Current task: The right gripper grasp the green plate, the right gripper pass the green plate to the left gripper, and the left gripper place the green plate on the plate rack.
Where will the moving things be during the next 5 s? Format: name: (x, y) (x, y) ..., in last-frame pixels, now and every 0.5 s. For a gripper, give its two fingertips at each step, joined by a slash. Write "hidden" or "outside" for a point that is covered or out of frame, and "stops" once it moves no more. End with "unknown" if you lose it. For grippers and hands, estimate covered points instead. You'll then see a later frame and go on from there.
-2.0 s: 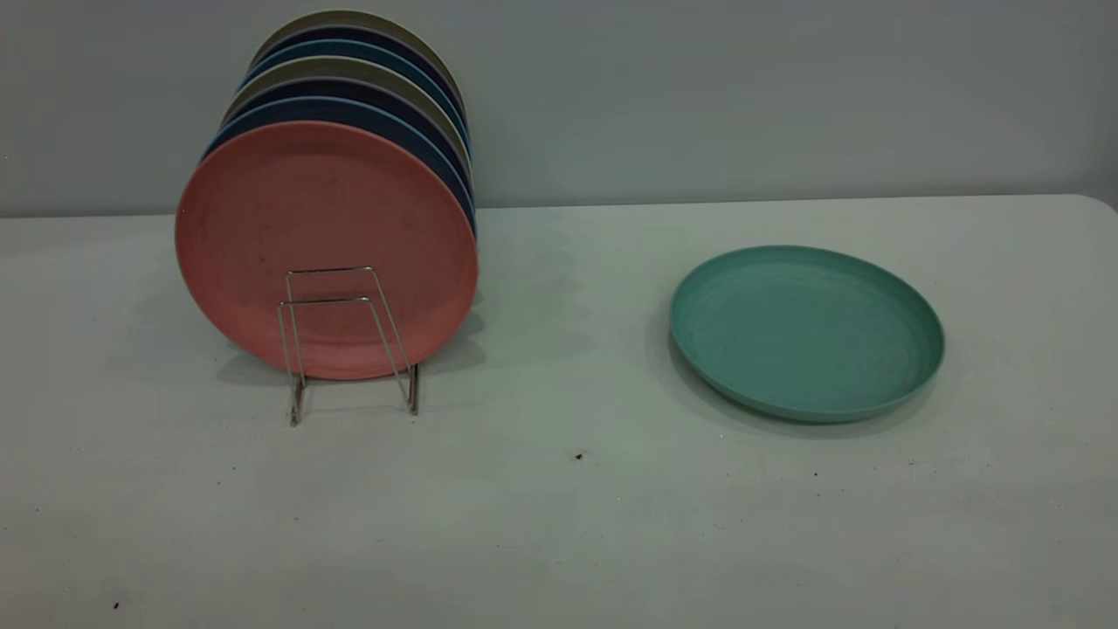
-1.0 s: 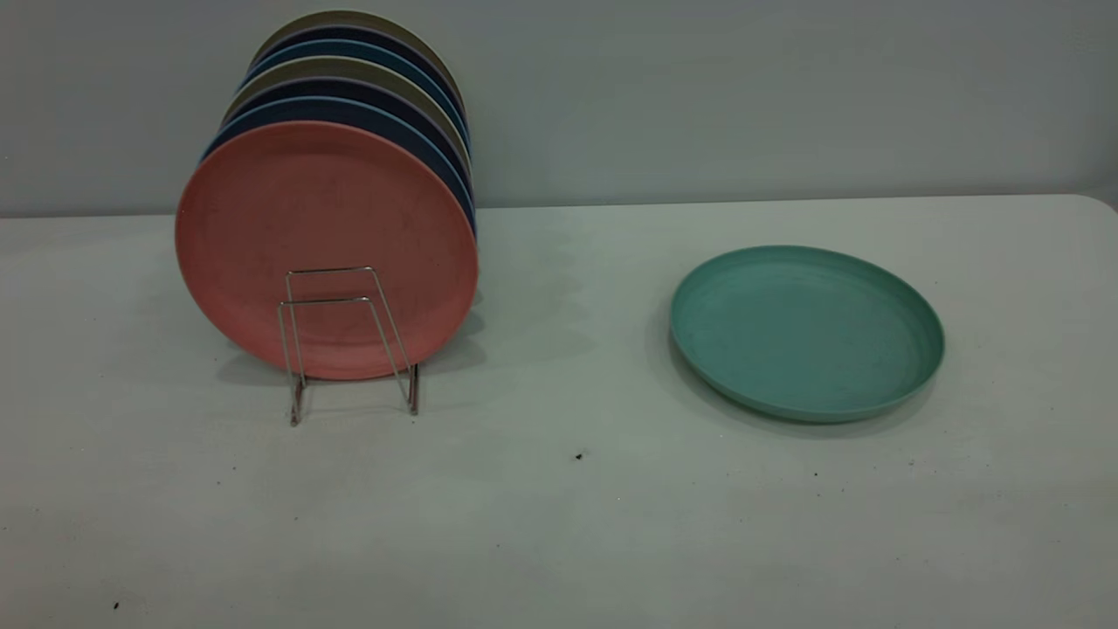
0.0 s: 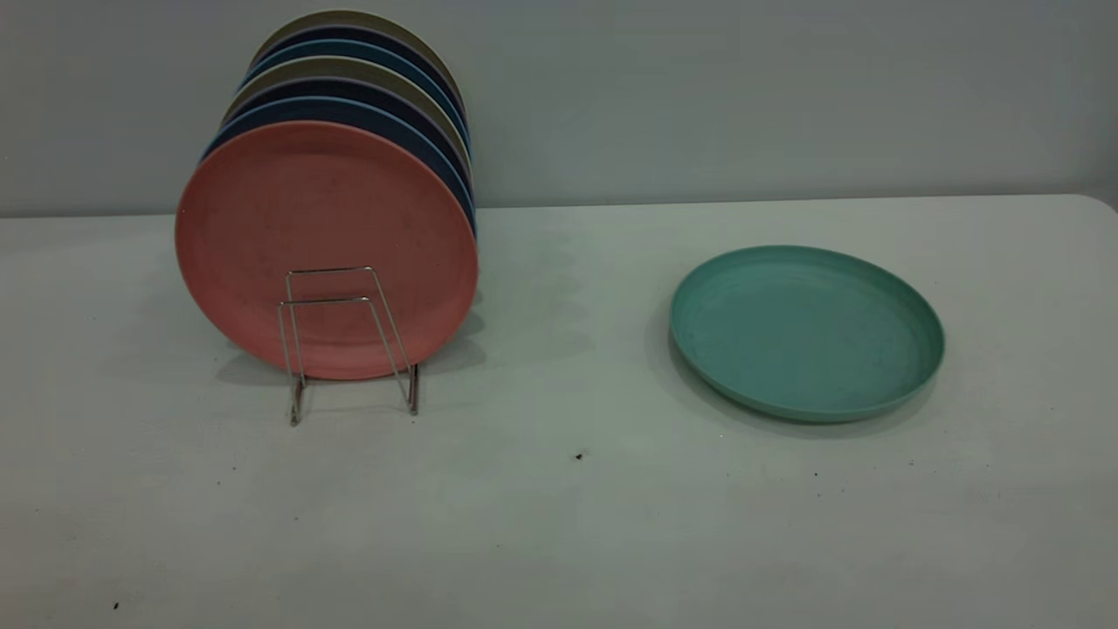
green plate: (807, 332) (807, 332) (807, 332) (807, 332) (807, 332) (807, 332) (807, 332) (799, 341) (789, 352) (788, 333) (711, 313)
robot's left gripper: outside outside outside outside outside outside outside outside outside outside (140, 283)/(181, 244)
robot's right gripper: outside outside (1041, 104)/(1107, 117) (944, 226)/(995, 239) (984, 314)/(1032, 333) (947, 342)/(990, 367) (926, 344)/(965, 375) (879, 346)/(917, 376) (895, 367)/(896, 368) (925, 295)/(926, 296) (826, 270)/(827, 271)

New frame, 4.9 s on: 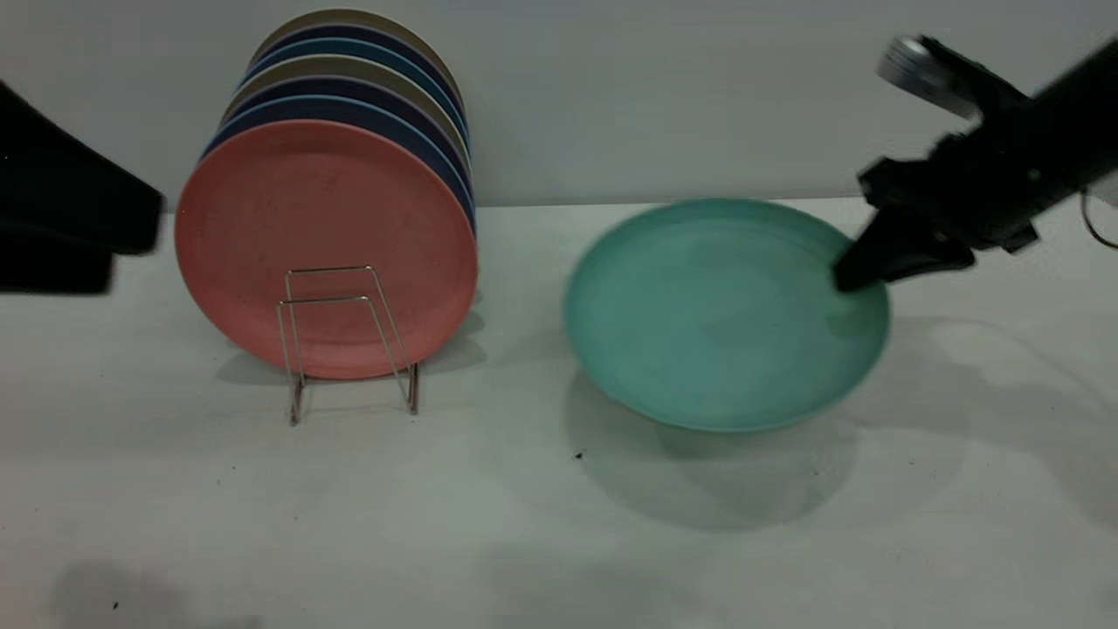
green plate: (727, 314) (628, 304) (528, 289) (436, 266) (389, 277) (363, 307) (230, 277) (232, 206) (247, 133) (264, 117) (273, 151)
robot's left gripper: (113, 266)/(155, 228) (213, 297)/(254, 262) (258, 282)/(295, 245) (280, 281)/(314, 244) (294, 244)/(301, 236) (280, 239)/(288, 236) (213, 166)/(214, 172) outside/(219, 10) outside (259, 7)/(260, 18) (264, 29)/(264, 40)
robot's right gripper: (844, 281)/(845, 281) (758, 270)/(759, 271) (660, 263)/(661, 264) (574, 235)/(576, 236) (564, 222)/(578, 233) (653, 217)/(695, 254) (817, 254)/(851, 287) (824, 262)/(860, 291) stops

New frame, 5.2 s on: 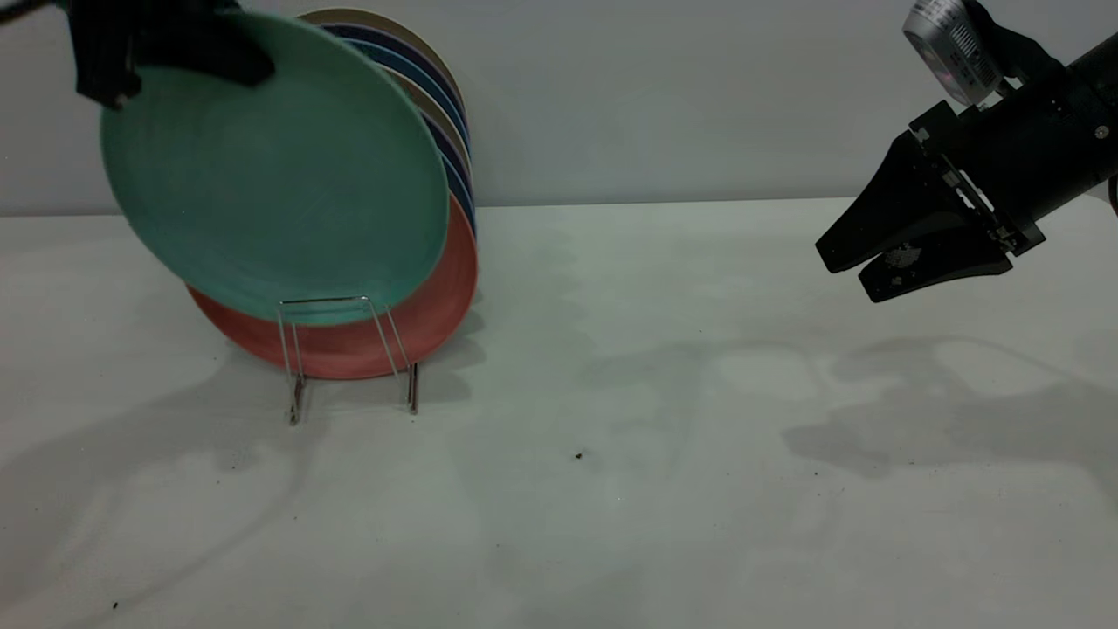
green plate: (274, 168) (290, 224) (299, 231) (309, 276) stops
robot's left gripper: (272, 59)/(271, 70) (289, 121)/(288, 131) (295, 123)/(294, 140) (296, 122)/(293, 163) (251, 145)/(243, 183) (127, 48)/(169, 38) outside outside outside outside outside
robot's right gripper: (826, 262)/(864, 289) (826, 262)/(864, 289) (826, 262)/(864, 289) (827, 262)/(865, 289) (827, 262)/(866, 289) (868, 298)/(916, 313) (1019, 247)/(1098, 226) outside outside outside outside

